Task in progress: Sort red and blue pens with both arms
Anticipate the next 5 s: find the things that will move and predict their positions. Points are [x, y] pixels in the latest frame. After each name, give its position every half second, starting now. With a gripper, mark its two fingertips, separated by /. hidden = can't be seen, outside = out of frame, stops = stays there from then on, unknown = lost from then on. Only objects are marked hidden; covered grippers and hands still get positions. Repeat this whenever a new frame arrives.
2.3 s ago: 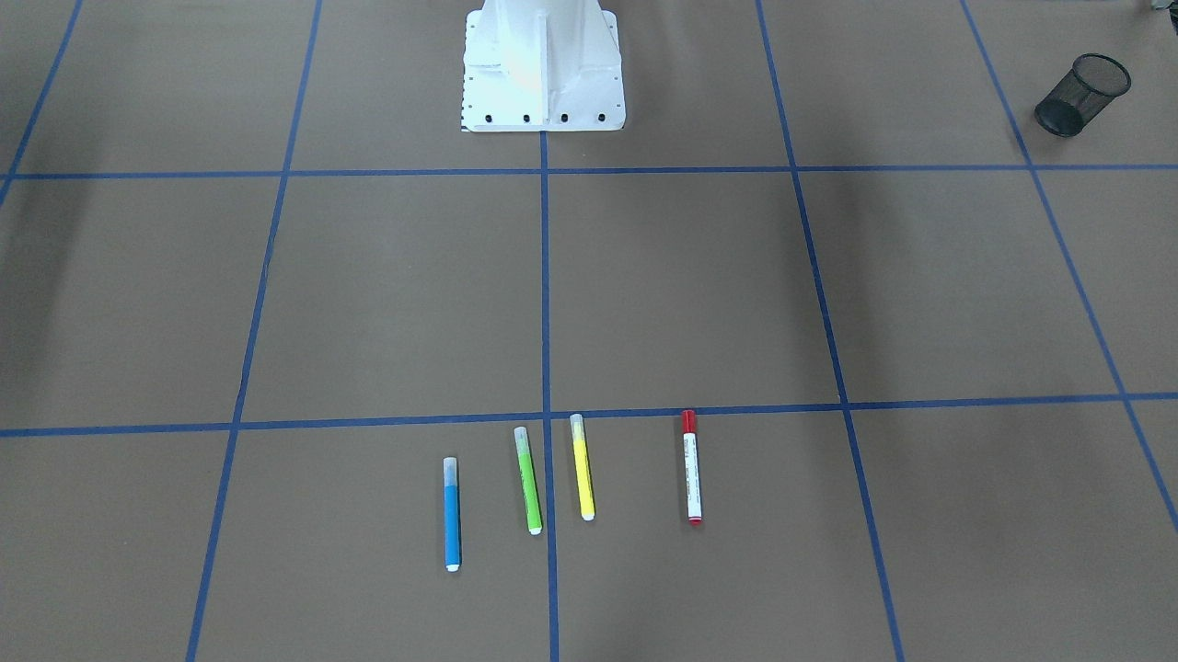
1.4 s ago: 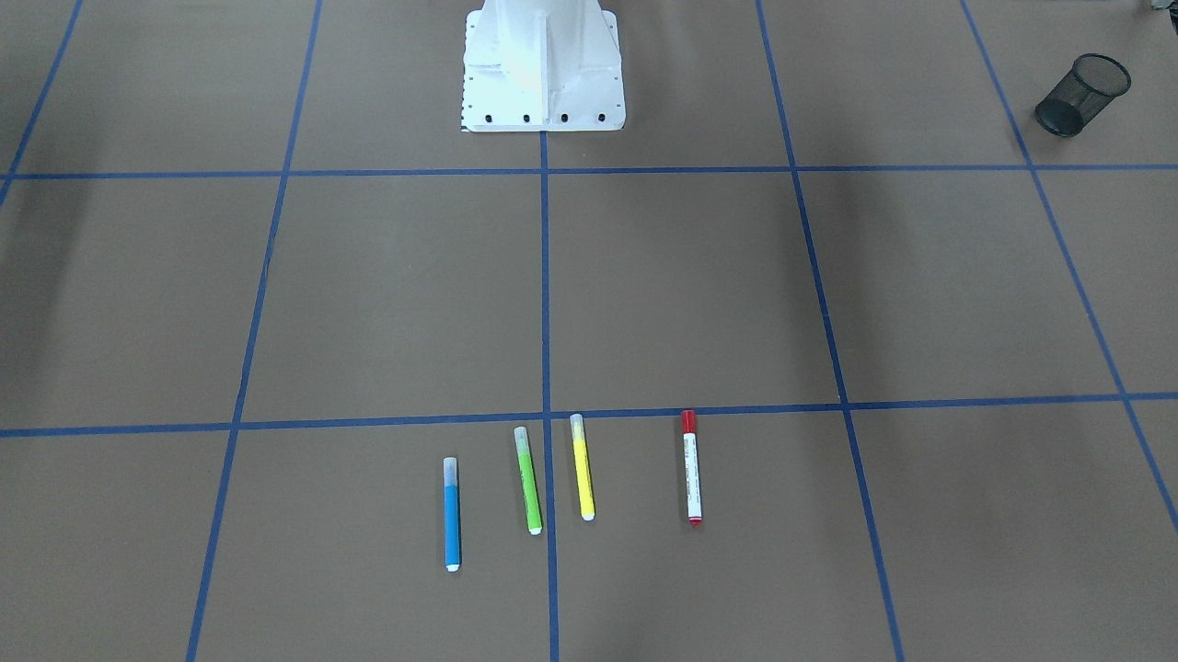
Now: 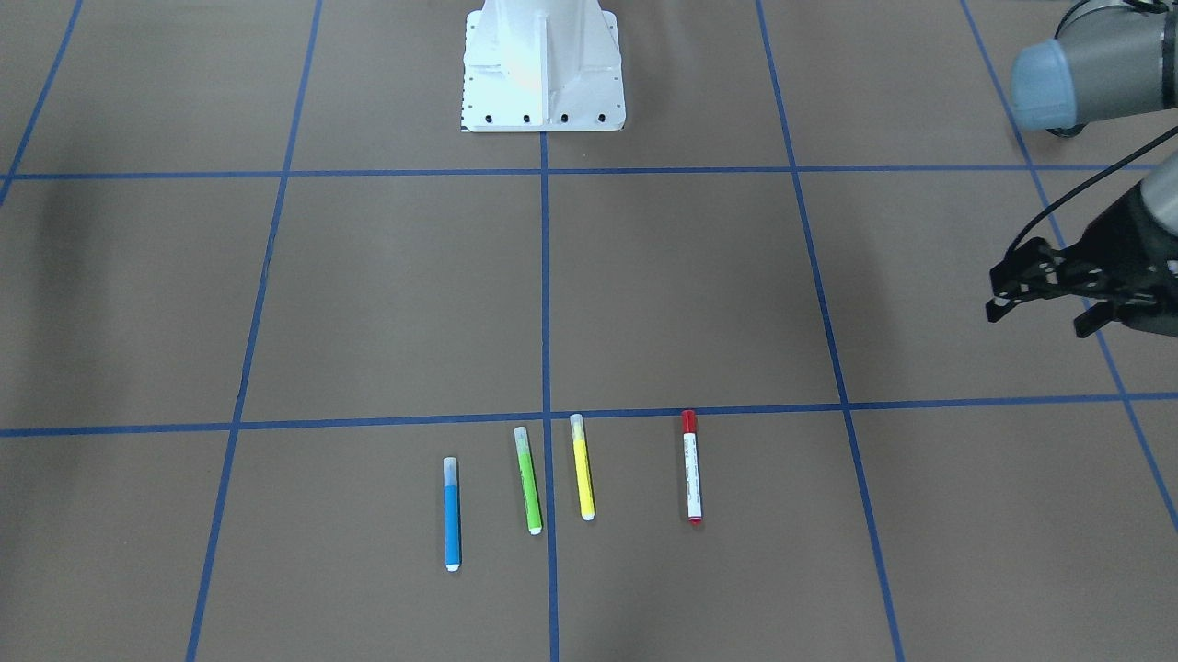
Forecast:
red-capped white marker: [692, 467] [692, 467] [692, 467] [692, 467] [692, 467] [691, 468] [687, 469] [683, 470] [719, 480] [797, 494] [928, 505]
robot's left gripper: [1070, 331]/[988, 316] [838, 391]/[764, 378] [749, 441]/[677, 432] [714, 444]/[646, 437] [706, 440]/[644, 434] [702, 439]/[656, 436] [698, 440]/[663, 437] [682, 439]/[670, 439] [690, 450]/[677, 450] [780, 457]/[767, 458] [909, 472]/[897, 475]
robot's right gripper: outside outside [1, 322]/outside [68, 336]/outside [79, 335]/outside [83, 334]/[1, 353] [90, 336]/[8, 355] [91, 337]/[9, 356] [115, 349]/[34, 363] [257, 400]/[179, 409] [373, 452]/[292, 463]

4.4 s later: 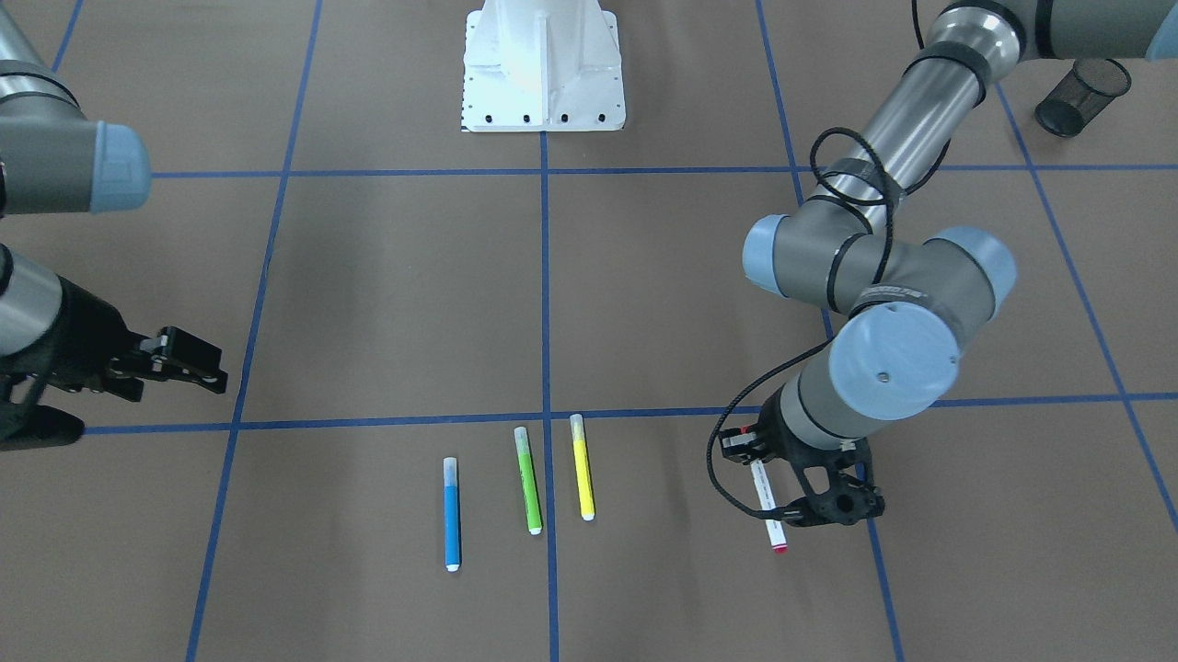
red-capped white marker: [764, 491] [894, 502] [995, 509] [1044, 509] [1076, 500] [1087, 475] [1100, 446] [1113, 416] [1122, 397] stops
blue pen: [451, 515] [451, 515] [451, 515] [451, 515] [451, 515] [451, 515] [451, 515] [451, 515] [449, 517] [444, 524] [429, 538]
robot's left gripper: [751, 457]/[738, 458] [875, 471]/[863, 474] [987, 474]/[975, 477] [1032, 475]/[1019, 478] [1055, 463]/[1042, 465] [1064, 444]/[1052, 446] [1081, 395]/[1069, 398] [1090, 370]/[1077, 372] [1101, 364]/[1088, 366] [1102, 362]/[1090, 364] [1111, 359]/[1098, 361]
robot's right gripper: [214, 382]/[136, 391] [350, 444]/[269, 455] [421, 461]/[343, 470] [471, 466]/[402, 473] [473, 470]/[413, 475] [465, 472]/[414, 476] [463, 471]/[416, 475] [461, 468]/[417, 472] [460, 468]/[423, 471] [451, 471]/[436, 472] [442, 489]/[429, 490]

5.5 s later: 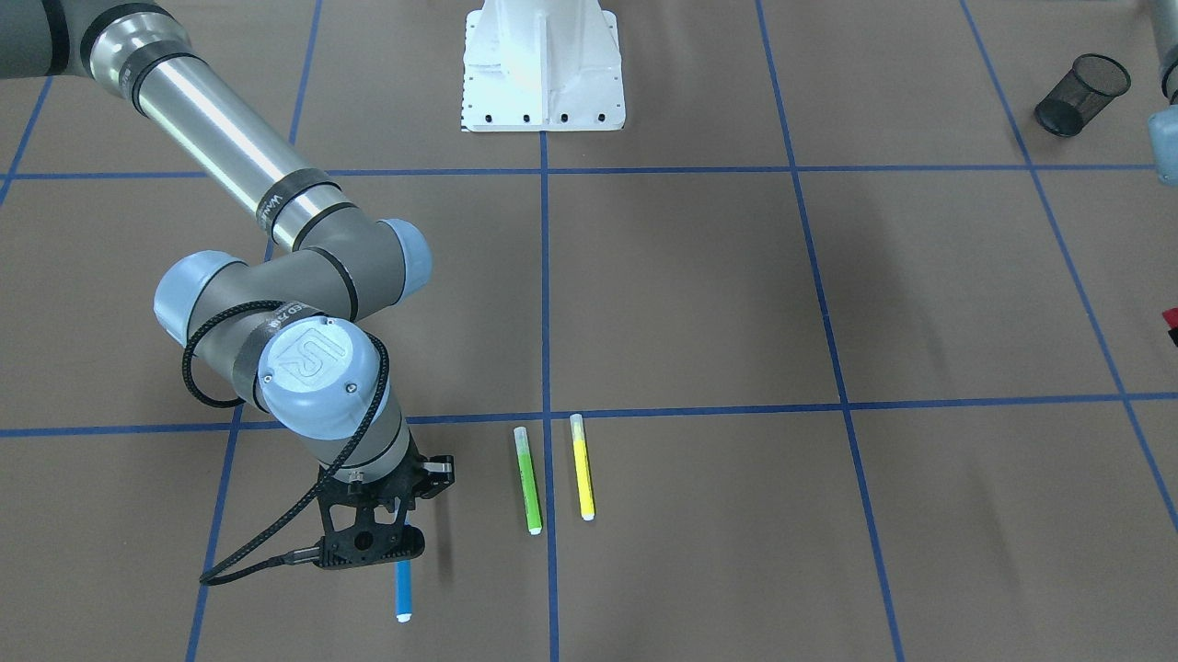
red-capped white marker: hidden hidden hidden hidden hidden hidden hidden [1130, 39] [1126, 37] [1116, 43] [1092, 71]
blue pen: [401, 561] [351, 581] [264, 595] [188, 599] [136, 596] hidden hidden hidden hidden hidden hidden
robot's left gripper: outside/[1173, 340] outside outside outside [1166, 51]/[1165, 59] [1126, 27]/[1127, 35] [1113, 30]/[1116, 38] [1113, 33]/[1116, 41] [1107, 27]/[1110, 35] stops
robot's right gripper: [411, 503]/[397, 505] [366, 518]/[350, 520] [283, 535]/[267, 535] [205, 534]/[188, 534] [165, 527]/[148, 527] [97, 511]/[78, 513] outside outside outside stops

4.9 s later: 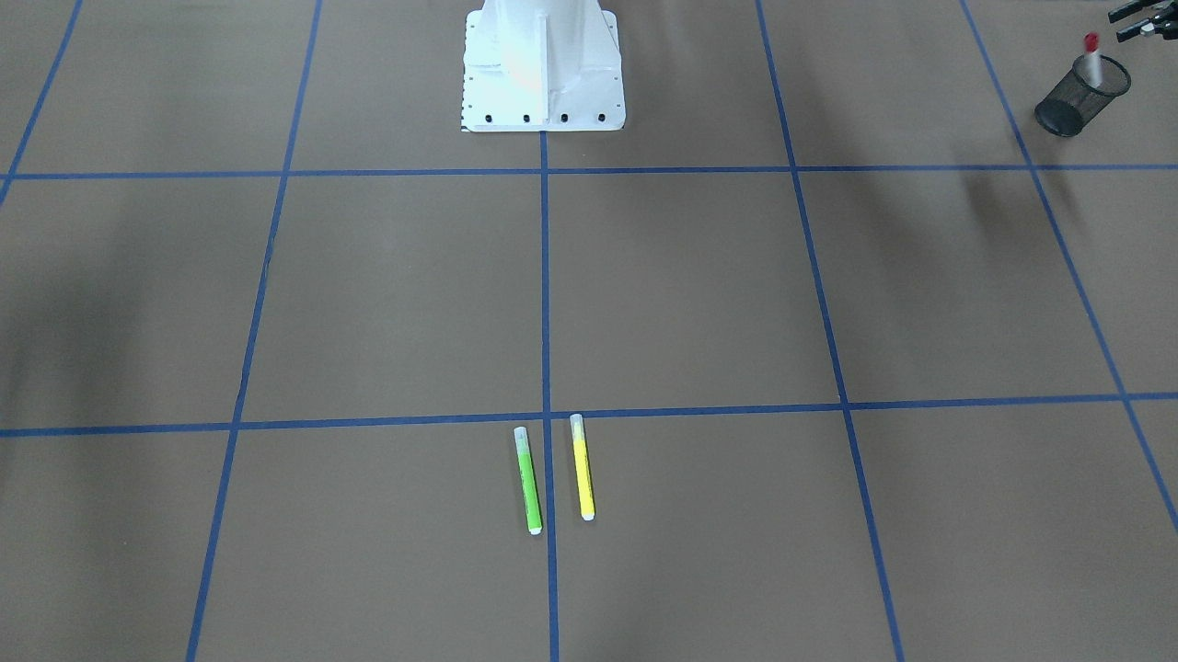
robot's left gripper: [1102, 26]/[1108, 38] [1105, 8]/[1126, 53] [1128, 26]/[1154, 69] outside outside outside outside outside outside outside outside

